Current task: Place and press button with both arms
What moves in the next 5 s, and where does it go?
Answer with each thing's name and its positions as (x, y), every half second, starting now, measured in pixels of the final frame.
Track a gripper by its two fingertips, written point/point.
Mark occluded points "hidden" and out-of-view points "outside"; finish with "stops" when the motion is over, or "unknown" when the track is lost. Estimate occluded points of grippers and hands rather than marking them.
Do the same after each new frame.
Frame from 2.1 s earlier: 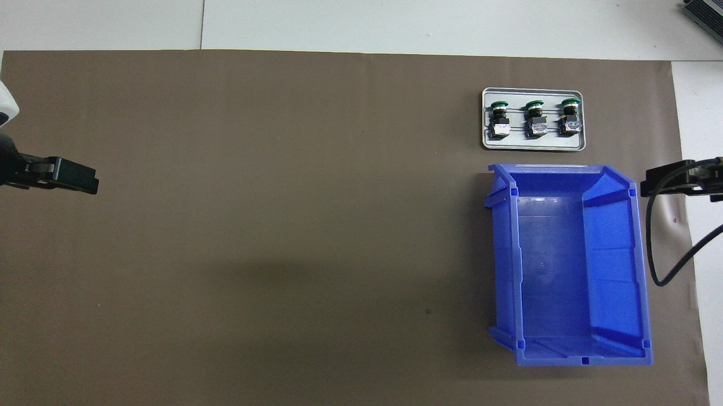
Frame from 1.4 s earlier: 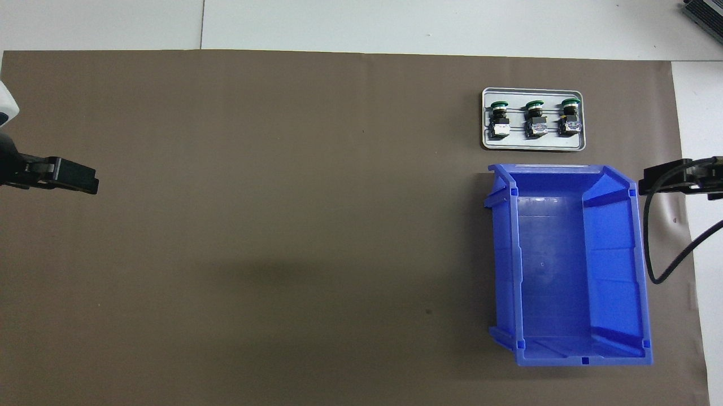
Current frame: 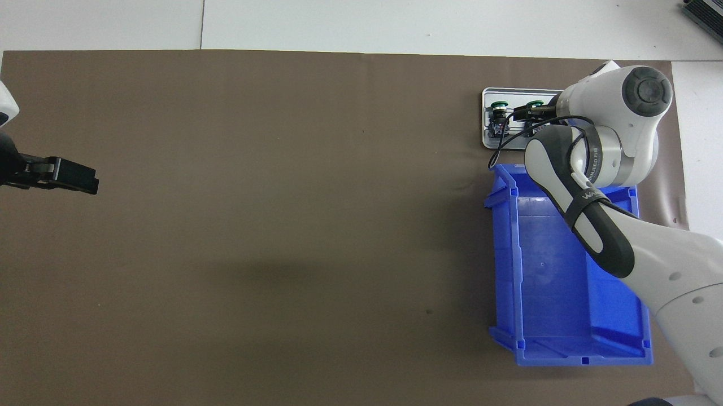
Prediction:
green-capped push button: (535, 118) (534, 118) (533, 118) (533, 109) (546, 87) (451, 115) (396, 151) (342, 187) (291, 220) (289, 224) hidden
robot's left gripper: (90, 186)/(26, 181) (90, 186)/(26, 181) (90, 186)/(26, 181) (90, 186)/(26, 181) (90, 186)/(26, 181) (90, 186)/(26, 181) (90, 186)/(26, 181) (90, 186)/(26, 181) (90, 186)/(26, 181) (92, 186)/(28, 182) (103, 176)/(41, 166)
robot's right gripper: (556, 118)/(518, 118) (549, 121)/(520, 120) (543, 120)/(525, 120) (541, 111)/(524, 110) (554, 89)/(540, 74) (446, 129)/(439, 108) (342, 197)/(341, 176) (289, 220)/(289, 202) (288, 231)/(287, 213) (289, 236)/(286, 205) (314, 209)/(299, 167)

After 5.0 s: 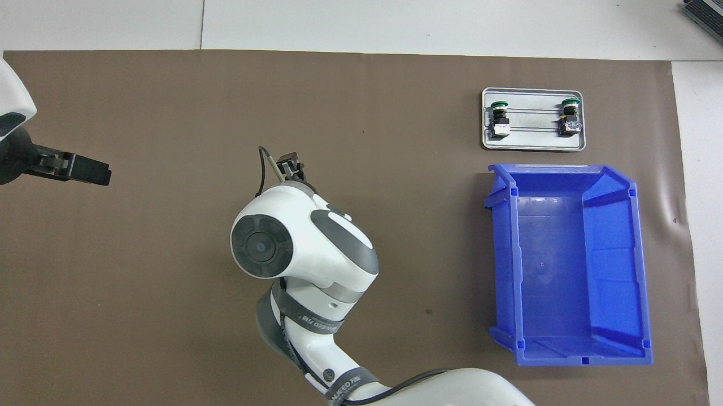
green-capped push button: hidden (289, 224) (289, 224) (289, 224) hidden hidden hidden hidden hidden (253, 176) (258, 185)
robot's left gripper: (103, 176)/(40, 166) (166, 181)/(118, 148) (214, 200)/(193, 157) (278, 221)/(265, 181) (299, 225)/(288, 190) (309, 228)/(299, 195) (310, 228)/(301, 201) (308, 217)/(302, 201) (284, 190)/(277, 173) (264, 179)/(258, 162) (268, 185)/(261, 169)
robot's right gripper: (311, 210)/(297, 168) (451, 163)/(416, 127) (613, 151)/(559, 133) outside/(668, 169) (713, 180)/(648, 170) (691, 178)/(627, 170) stops

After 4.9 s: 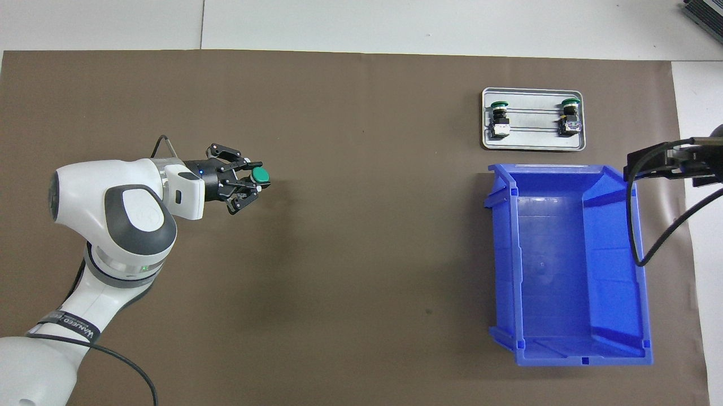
green-capped push button: (258, 178) (258, 203) (254, 225) (258, 236) stops
robot's left gripper: (265, 181)/(258, 164) (271, 204)/(265, 188) (255, 224)/(248, 207) (264, 240)/(257, 222) (264, 241)/(256, 223) (263, 254)/(249, 219) (241, 271)/(233, 235) (205, 258)/(199, 224) (190, 248)/(180, 222) (200, 229)/(197, 226) (213, 220)/(213, 220)

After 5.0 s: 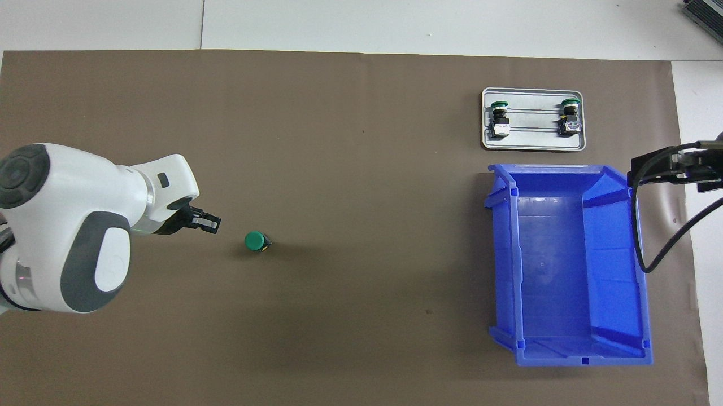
robot's left gripper: (212, 220)/(212, 220) (237, 222)/(237, 222) (257, 230)/(257, 230) (257, 229)/(257, 229) (241, 214)/(225, 210) (172, 193)/(122, 186) (118, 169)/(56, 162) (85, 192)/(22, 188) (80, 200)/(17, 193) stops
robot's right gripper: (698, 185)/(633, 180) (697, 184)/(633, 180) (698, 184)/(633, 179) (699, 184)/(634, 179) (694, 187)/(630, 174) (634, 190)/(571, 178) (427, 204)/(379, 177) (304, 234)/(268, 204) (270, 241)/(236, 213) (270, 251)/(237, 225) (274, 256)/(242, 232)

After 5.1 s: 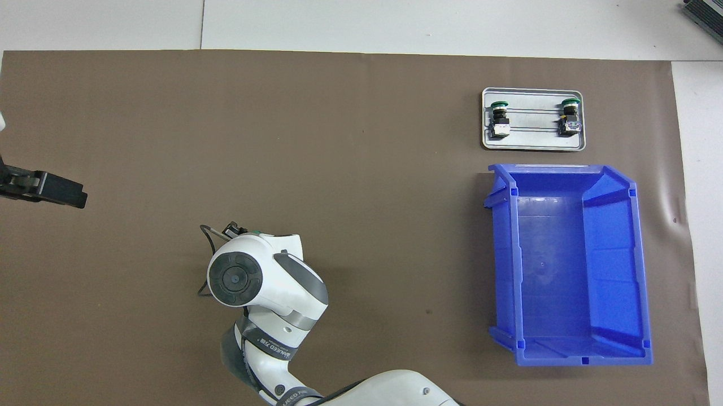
green-capped push button: (258, 241) hidden hidden hidden hidden (563, 220) (553, 222) stops
robot's right gripper: (273, 256)/(242, 233) (268, 250)/(252, 238) (289, 231)/(272, 219) (443, 176)/(420, 168) (569, 195)/(546, 193) (569, 222)/(549, 221) (557, 229)/(538, 229) (570, 224)/(530, 223) (617, 190)/(567, 184) (707, 190)/(642, 180) outside/(656, 186)

